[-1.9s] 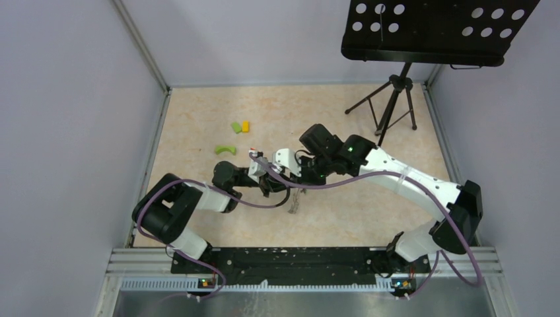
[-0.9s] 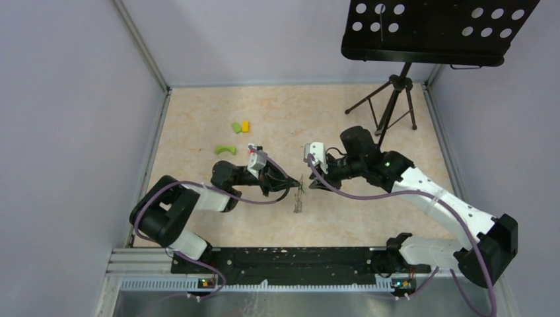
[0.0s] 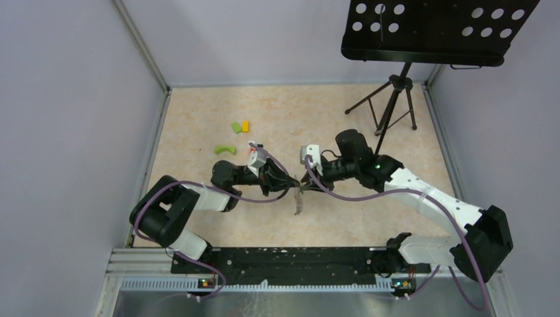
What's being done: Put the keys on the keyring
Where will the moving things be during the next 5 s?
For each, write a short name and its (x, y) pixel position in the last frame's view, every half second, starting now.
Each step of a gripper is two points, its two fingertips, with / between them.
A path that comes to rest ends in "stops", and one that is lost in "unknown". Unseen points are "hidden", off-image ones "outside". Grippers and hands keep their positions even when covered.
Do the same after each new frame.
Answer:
metal keyring with keys and green tag: (298, 198) (300, 196) (302, 194) (307, 195) (314, 184) (327, 181) (339, 181) (324, 182) (312, 187) (319, 192) (318, 192)
left gripper: (300, 183)/(299, 186) (300, 180)/(299, 186) (299, 177)/(298, 187) (288, 167)/(294, 187) (284, 164)/(289, 189) (283, 161)/(285, 183) (279, 156)/(282, 176) (285, 159)/(283, 167) (299, 169)/(298, 174) (306, 174)/(304, 178) (307, 175)/(305, 178)
right gripper: (301, 181)/(302, 187) (302, 178)/(303, 183) (303, 175)/(303, 179) (305, 175)/(307, 178) (311, 173)/(313, 176) (322, 172)/(324, 174) (331, 172)/(332, 174) (324, 174)/(325, 177) (313, 177)/(315, 180) stops

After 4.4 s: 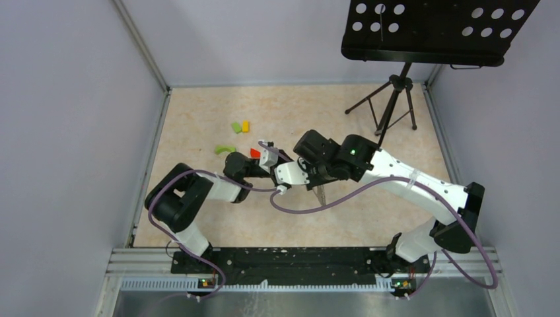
right gripper: (314, 179)/(316, 181) (314, 180)/(316, 182) (314, 180)/(315, 183) (313, 181)/(315, 184) (313, 181)/(315, 184) (313, 181)/(314, 185) (317, 177)/(319, 181) (331, 171)/(334, 178) (317, 173)/(316, 185) (316, 178)/(315, 185) (314, 180)/(315, 184)

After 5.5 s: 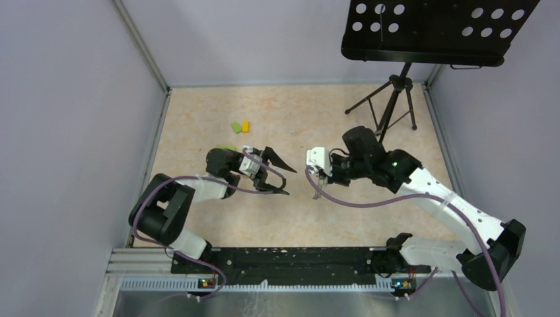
metal keyring with keys and green tag: (319, 187) (313, 193) (303, 200) (298, 202) (299, 196) stops
left gripper: (297, 172)/(290, 194) (291, 139)/(293, 163) (295, 168)/(293, 184) (298, 175)/(294, 188) (302, 174)/(298, 186) (302, 174)/(300, 181) stops
right gripper: (321, 177)/(322, 180) (316, 177)/(317, 180) (306, 182)/(307, 186) (303, 185)/(303, 188) (301, 183)/(302, 187) (303, 181)/(304, 185) stops

